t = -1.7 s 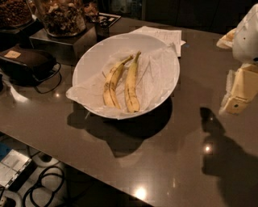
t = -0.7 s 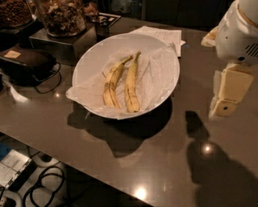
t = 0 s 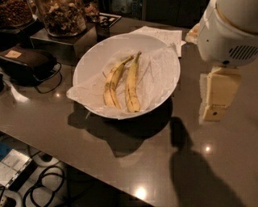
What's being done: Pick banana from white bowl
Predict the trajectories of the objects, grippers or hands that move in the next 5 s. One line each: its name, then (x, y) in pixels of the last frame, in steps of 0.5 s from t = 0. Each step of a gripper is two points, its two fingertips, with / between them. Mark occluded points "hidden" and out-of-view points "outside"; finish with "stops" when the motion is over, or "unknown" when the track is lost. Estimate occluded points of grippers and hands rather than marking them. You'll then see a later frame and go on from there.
robot gripper: (205, 123)/(187, 41) (184, 112)/(175, 41) (172, 105)/(165, 41) (164, 103)/(158, 43) (155, 108)/(152, 48) (147, 109)/(152, 49) (143, 109)/(152, 49) (134, 99)/(148, 48) (128, 99)/(144, 51) (125, 101)/(145, 55) (122, 99)/(145, 55)

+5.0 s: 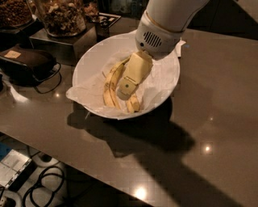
robot gripper: (122, 99)/(145, 55) (121, 97)/(144, 59) (120, 95)/(143, 62) (119, 93)/(143, 64) (121, 92)/(146, 66) (123, 90)/(151, 68) (122, 91)/(154, 67) (119, 92)/(156, 66) (116, 94)/(156, 67) (113, 96)/(156, 67) (112, 98)/(152, 72)

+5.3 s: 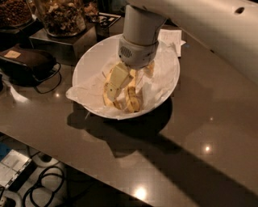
yellow banana: (132, 84) (132, 84) (132, 84) (132, 84) (132, 84) (131, 84) (129, 84) (128, 84) (127, 84) (127, 80) (126, 73)
spotted yellow banana: (113, 82) (113, 82) (113, 82) (113, 82) (113, 82) (112, 82) (110, 82) (110, 82) (110, 82) (109, 81) (108, 81)
robot gripper: (112, 101)/(149, 77) (117, 99)/(143, 82) (120, 99)/(142, 84) (120, 100)/(141, 88) (123, 100)/(140, 91) (124, 100)/(137, 89) (123, 100)/(135, 89) (122, 98)/(135, 89) (121, 98)/(134, 89) (122, 95)/(134, 86) (122, 89)/(133, 79)

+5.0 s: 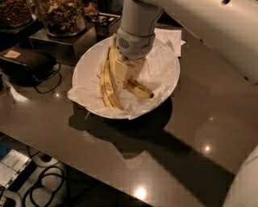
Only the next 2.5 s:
yellow banana: (126, 73) (124, 69) (125, 66) (118, 66) (99, 70) (86, 72)
spotted yellow banana: (108, 81) (109, 81) (114, 83) stops
robot gripper: (122, 89)/(133, 79) (119, 86)/(131, 77) (120, 84)/(132, 74) (113, 84)/(125, 74) (97, 89)/(109, 78) (85, 93)/(97, 81)

